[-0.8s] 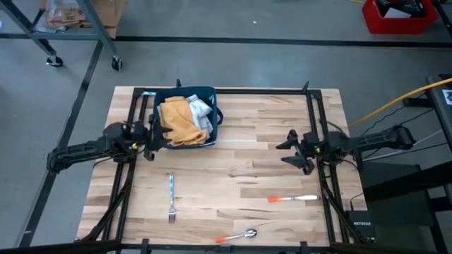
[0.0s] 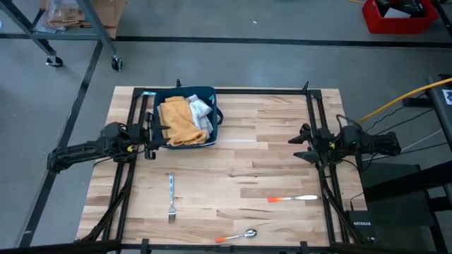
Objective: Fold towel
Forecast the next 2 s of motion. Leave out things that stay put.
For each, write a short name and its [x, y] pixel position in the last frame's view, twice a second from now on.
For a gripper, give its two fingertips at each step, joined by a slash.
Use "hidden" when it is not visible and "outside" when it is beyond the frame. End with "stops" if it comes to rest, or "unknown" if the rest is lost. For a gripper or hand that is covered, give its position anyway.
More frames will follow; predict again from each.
robot's right gripper: [292, 155]/[287, 143] [283, 157]/[279, 146] stops

